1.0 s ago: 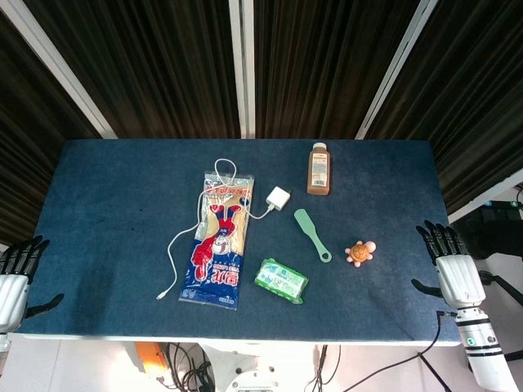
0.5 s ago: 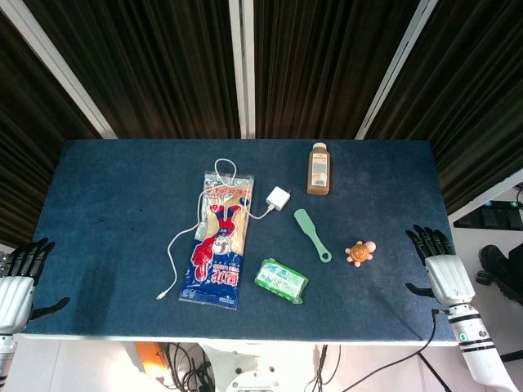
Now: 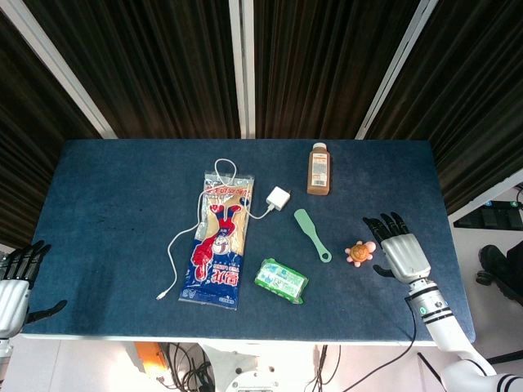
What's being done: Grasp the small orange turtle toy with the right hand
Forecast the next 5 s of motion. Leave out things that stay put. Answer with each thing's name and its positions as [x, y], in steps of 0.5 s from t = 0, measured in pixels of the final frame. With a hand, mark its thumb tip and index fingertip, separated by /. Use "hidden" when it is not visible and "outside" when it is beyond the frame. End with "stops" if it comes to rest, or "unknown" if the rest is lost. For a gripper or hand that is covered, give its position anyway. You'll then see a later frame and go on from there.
right robot hand: [373, 266]/[364, 218] [363, 258]/[353, 231] [359, 259]/[351, 242] [357, 256]/[350, 242] [365, 256]/[357, 239] [375, 258]/[362, 229] [368, 256]/[361, 238] [364, 252]/[358, 236] [372, 253]/[364, 234] [378, 261]/[364, 223] [368, 261]/[360, 243]

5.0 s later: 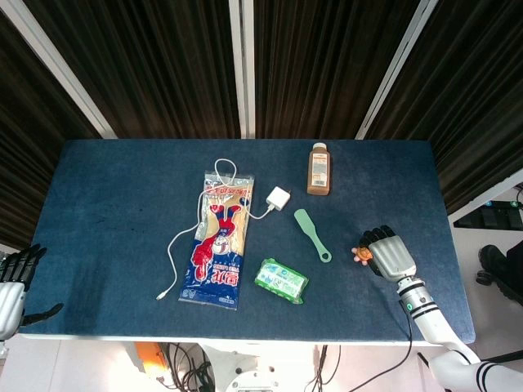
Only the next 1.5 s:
right robot hand: [368, 261]/[360, 243] [363, 257]/[356, 241] [361, 253]/[355, 238] [386, 265]/[377, 216]

